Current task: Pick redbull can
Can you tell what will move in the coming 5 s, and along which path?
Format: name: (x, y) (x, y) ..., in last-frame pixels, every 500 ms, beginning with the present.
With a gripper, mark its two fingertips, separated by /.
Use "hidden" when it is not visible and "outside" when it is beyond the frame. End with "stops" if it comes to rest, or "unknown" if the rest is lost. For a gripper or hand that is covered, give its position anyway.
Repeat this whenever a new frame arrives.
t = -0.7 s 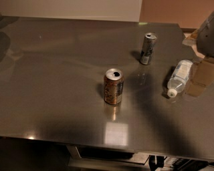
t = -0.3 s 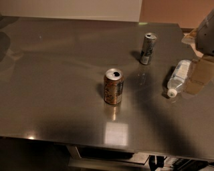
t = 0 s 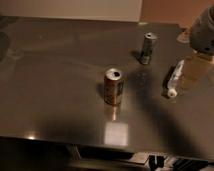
slim silver Red Bull can: (148, 49) (148, 49) (148, 49) (148, 49) (148, 49) (148, 49) (148, 49) (148, 49) (147, 48) (147, 45) (144, 37)
robot gripper: (180, 91)/(178, 39) (167, 83)/(171, 38) (157, 74)/(163, 36) (149, 65)/(157, 35) (144, 57)/(152, 34) (143, 54)/(152, 34) (142, 51)/(151, 33) (143, 49)/(150, 35) (145, 46)/(149, 38) (145, 43)/(148, 36) (142, 34)/(145, 28)

